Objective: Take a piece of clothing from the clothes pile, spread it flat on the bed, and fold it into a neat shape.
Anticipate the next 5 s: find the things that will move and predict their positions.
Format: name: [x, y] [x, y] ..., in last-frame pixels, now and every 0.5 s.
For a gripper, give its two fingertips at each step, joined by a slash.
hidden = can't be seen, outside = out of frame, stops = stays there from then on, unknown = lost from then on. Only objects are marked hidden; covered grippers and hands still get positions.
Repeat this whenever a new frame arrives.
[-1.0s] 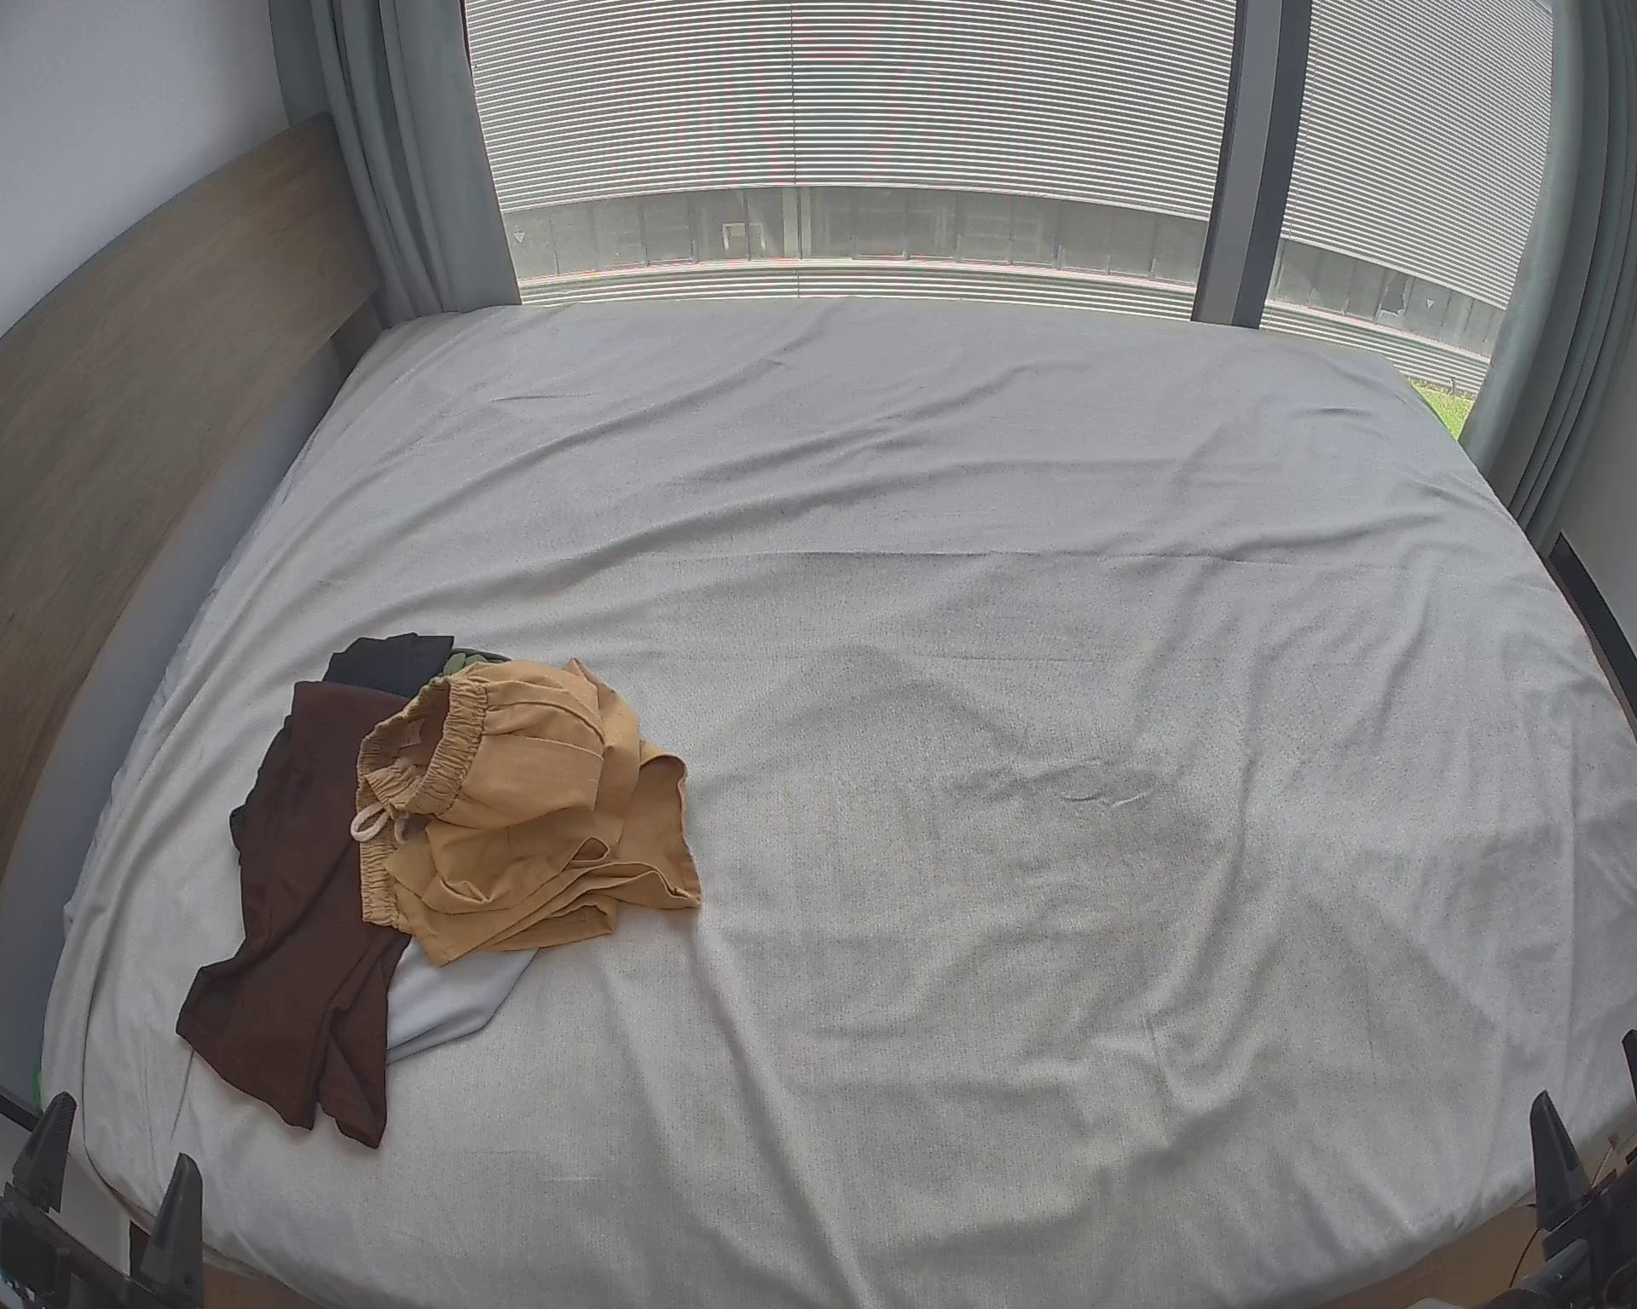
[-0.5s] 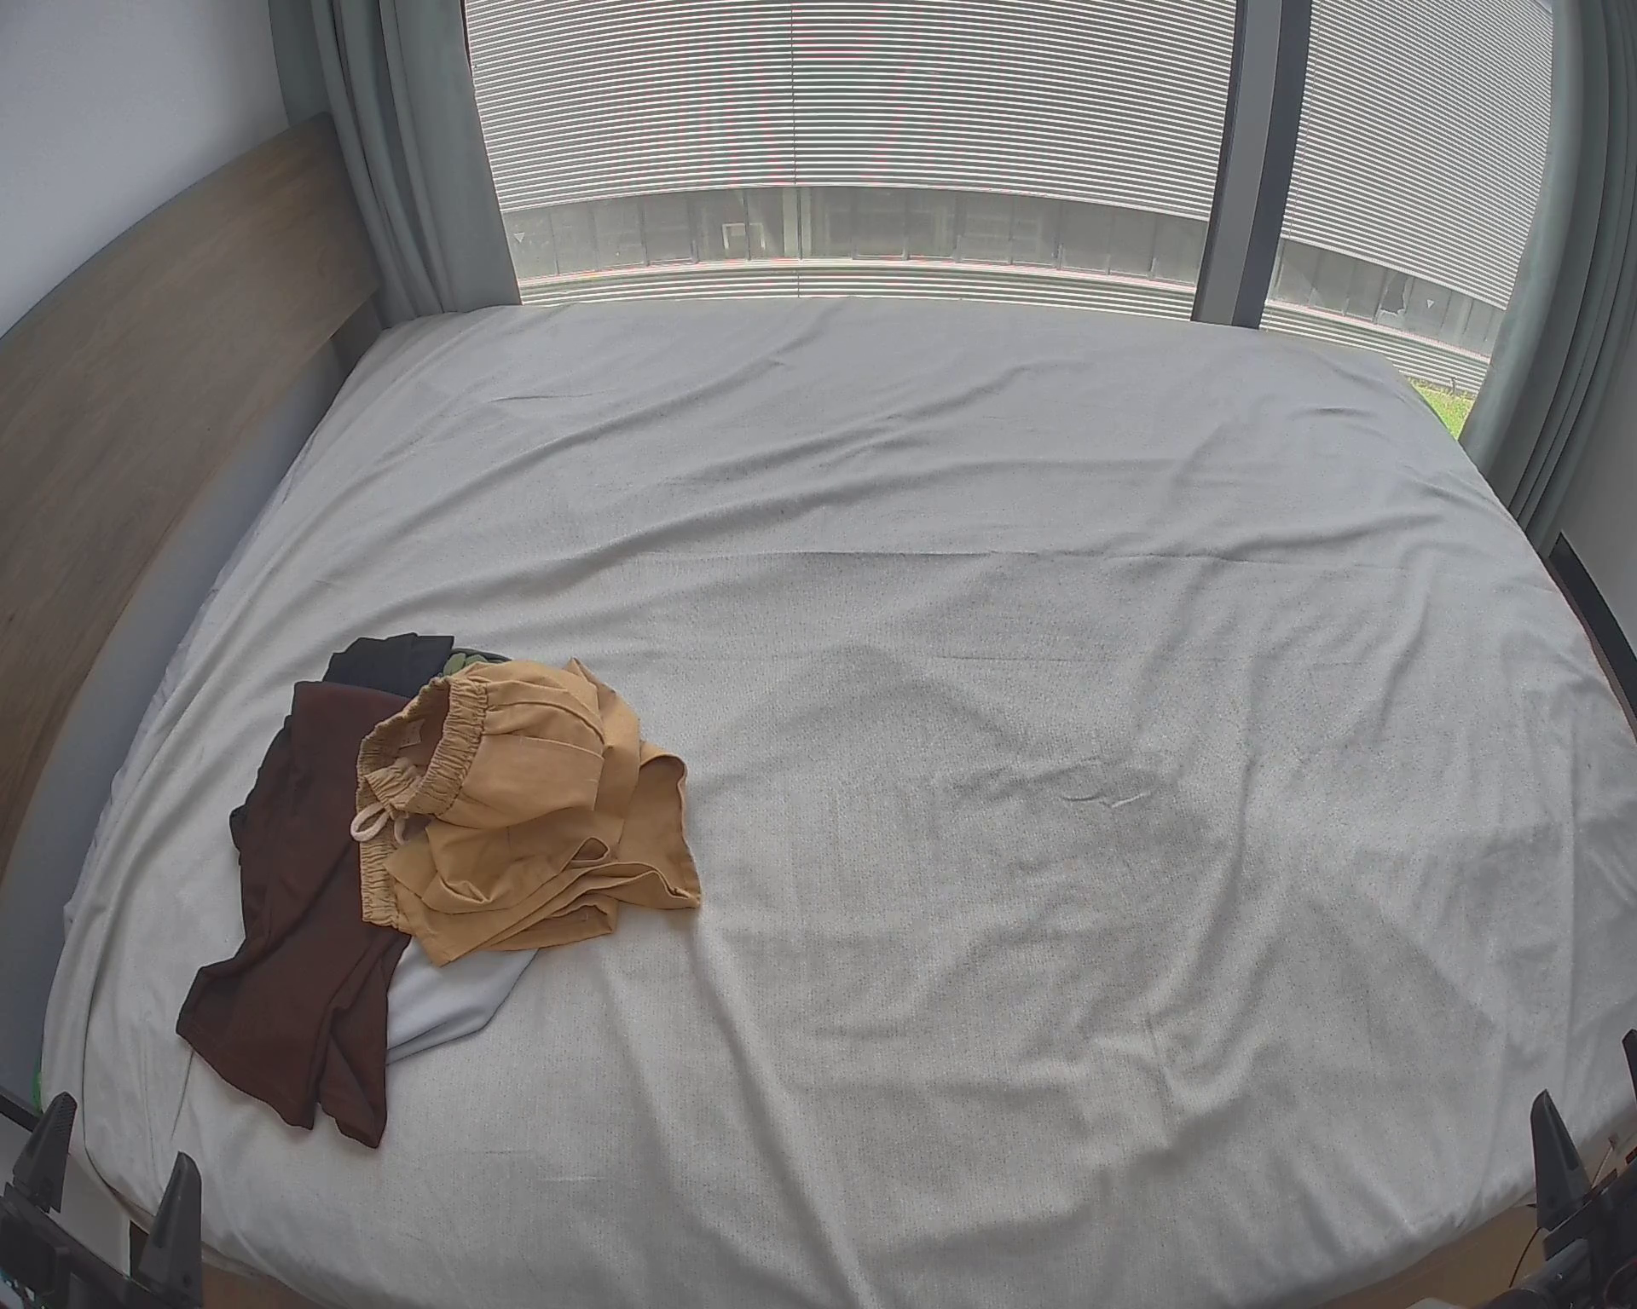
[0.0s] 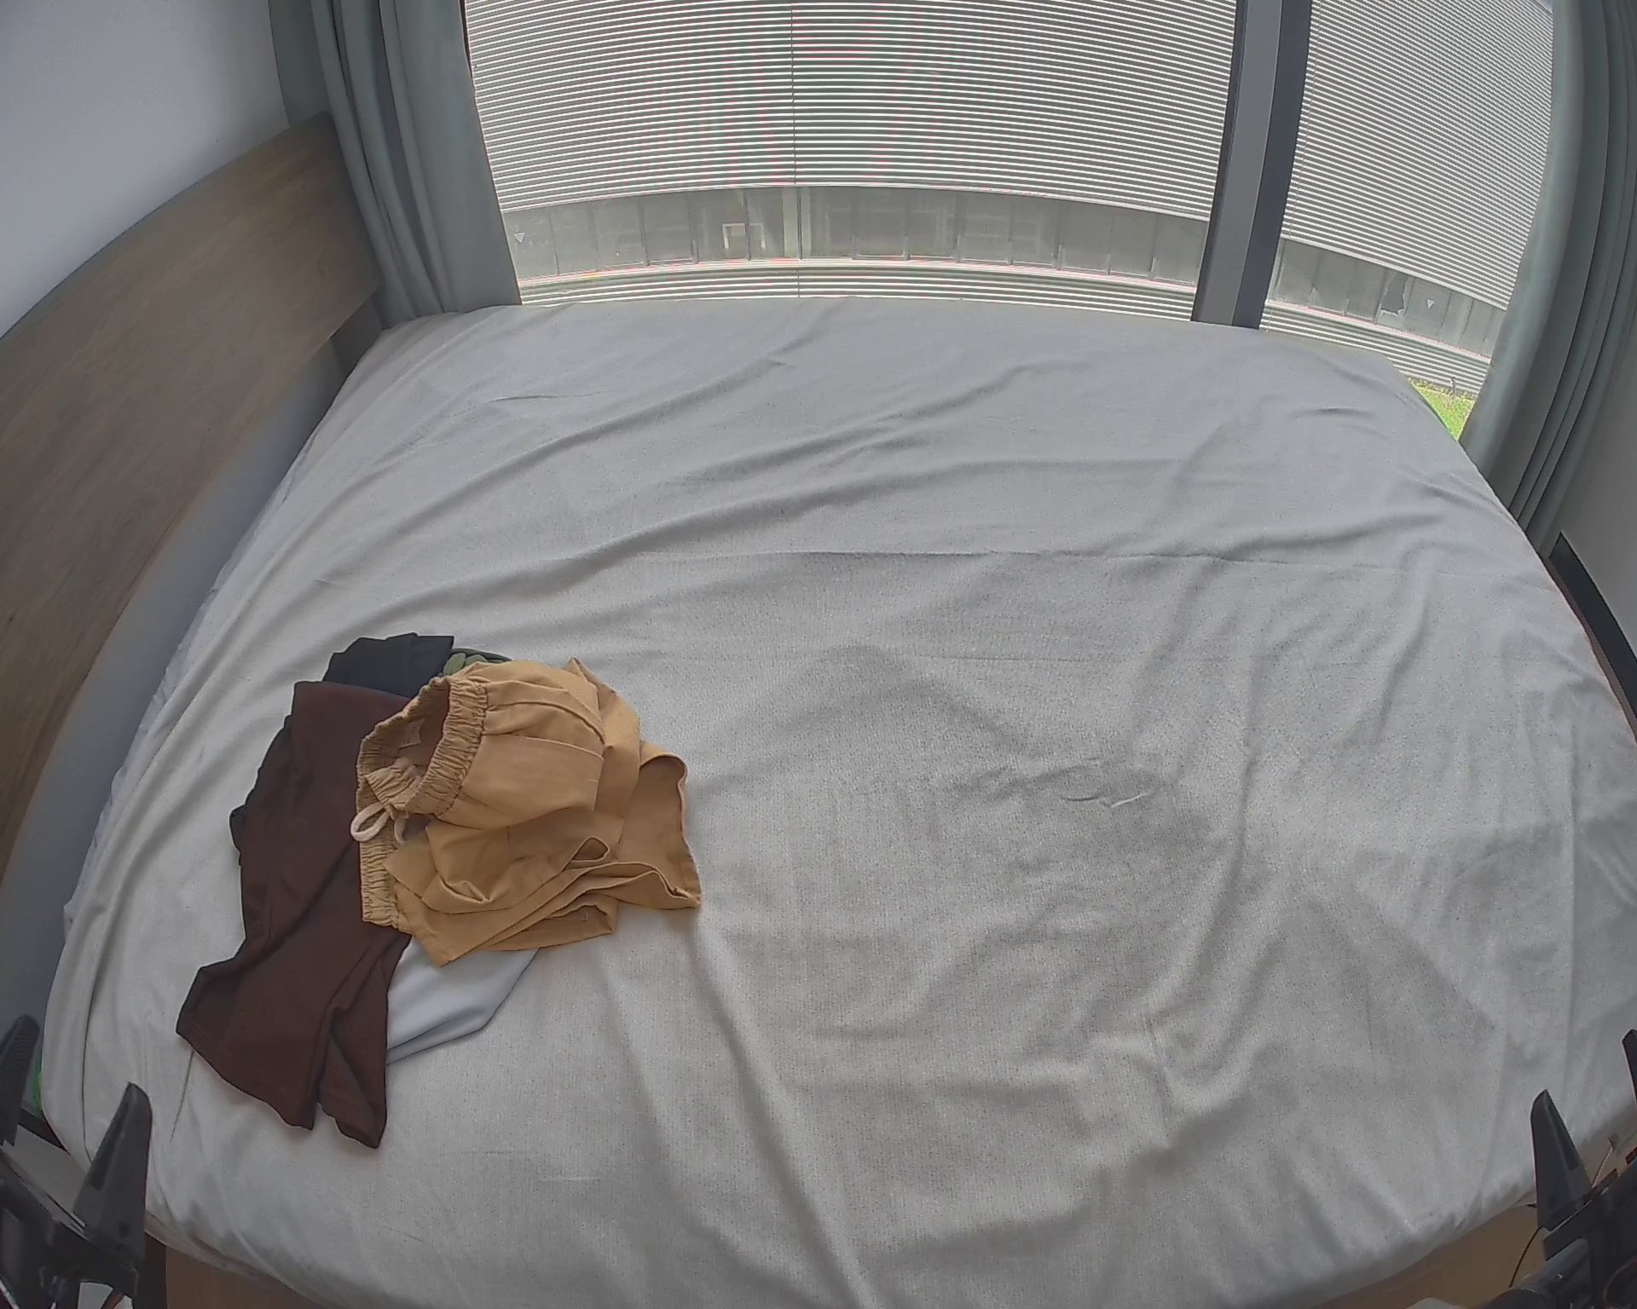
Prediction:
tan drawstring shorts: [522, 810] [522, 810] [522, 810] [522, 810] [522, 810] [522, 810] [522, 810] [522, 810] [524, 810] [540, 796] [580, 778]
robot's left gripper: [29, 1018]/[130, 1087] [153, 933]/[238, 976] [239, 825]/[345, 817] [306, 767]/[417, 742] [372, 734]/[477, 705] [424, 725]/[521, 699] [460, 727]/[549, 701] [480, 731]/[556, 710] [518, 722]/[523, 721] [572, 681]/[575, 677] [604, 534]/[604, 526]

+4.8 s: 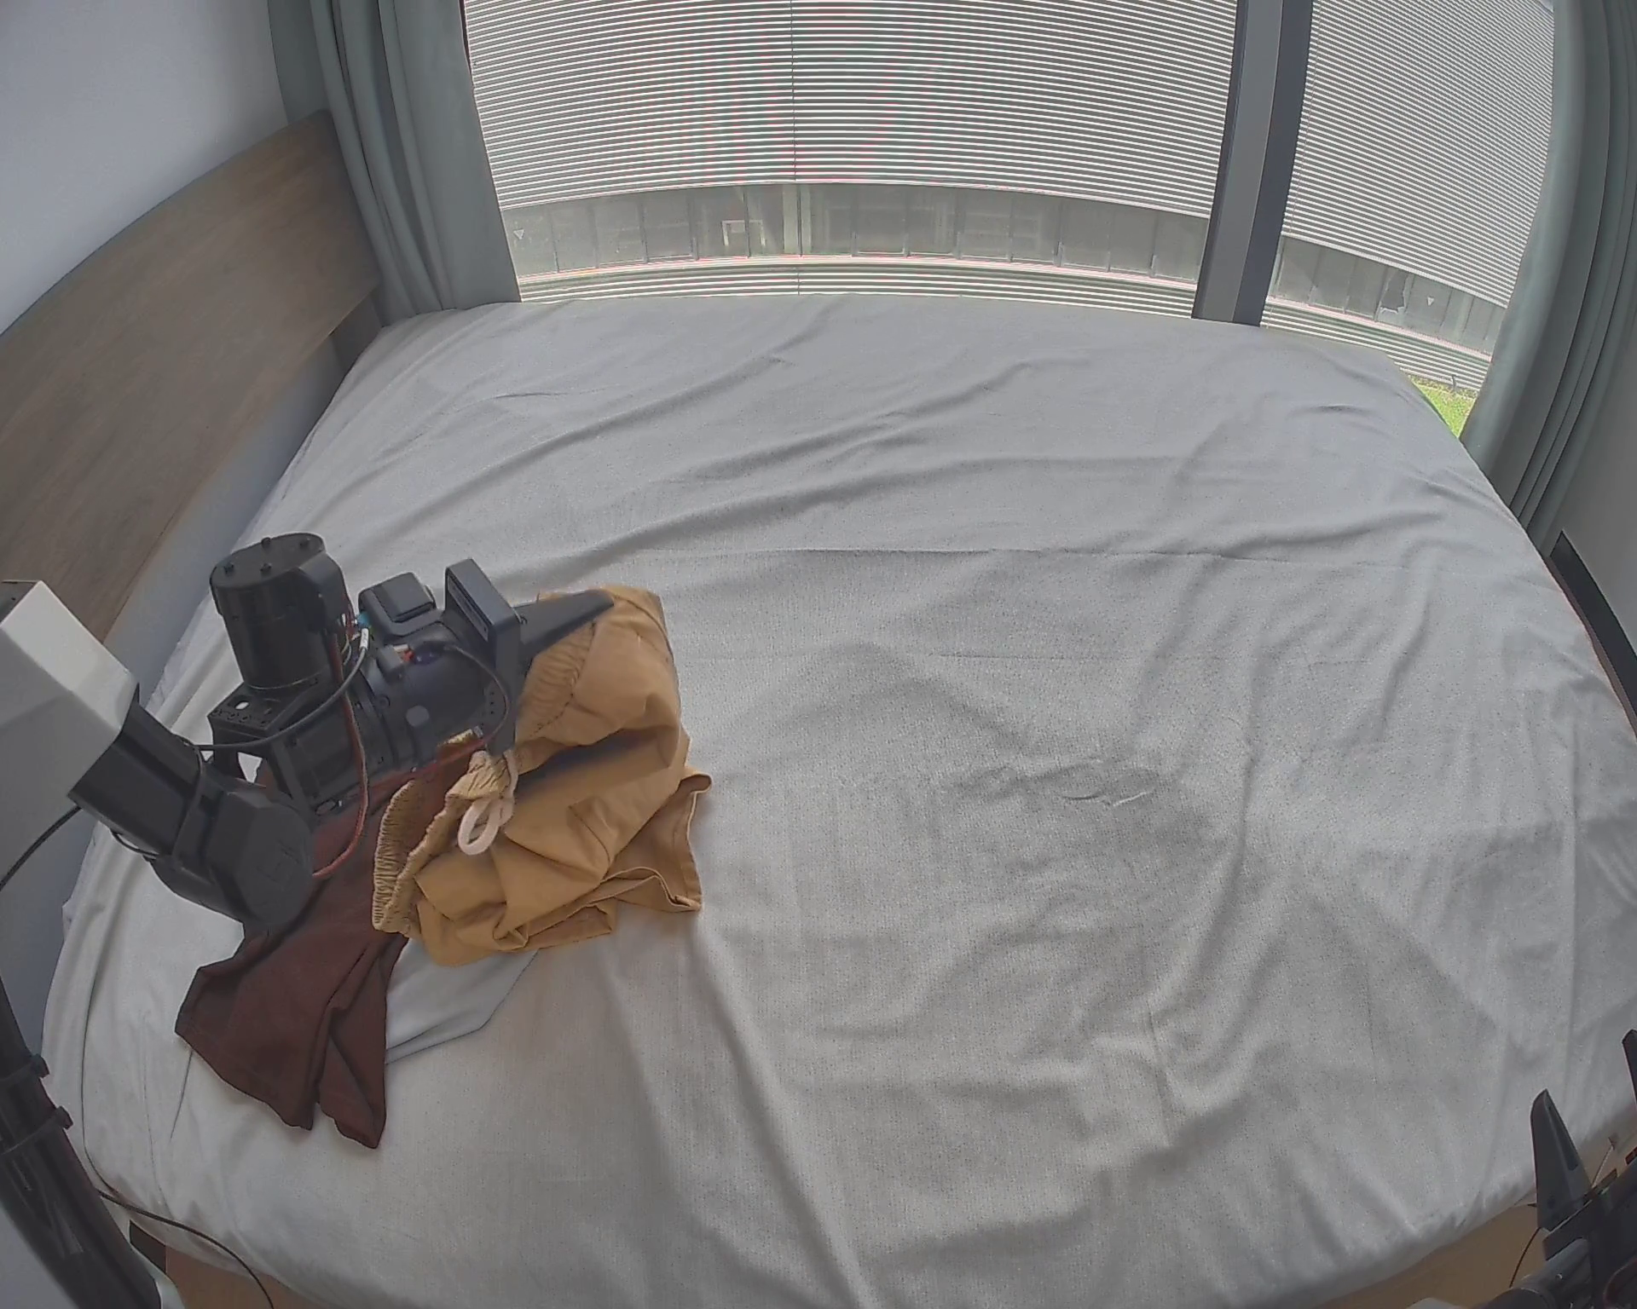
tan drawstring shorts: [550, 787] [625, 765] [692, 750] [783, 737] [843, 700] [912, 674] [974, 698] [941, 755] [884, 787] [822, 798] [786, 815]
robot's left gripper: [603, 606]/[604, 600] [596, 452]/[592, 443] [618, 418]/[613, 409] [758, 403]/[752, 391] [794, 289]/[785, 277] [923, 255]/[914, 242] [1015, 273]/[1005, 261] [916, 439]/[910, 428] [794, 488]/[790, 478] [695, 510]/[691, 501] [633, 525]/[629, 516]

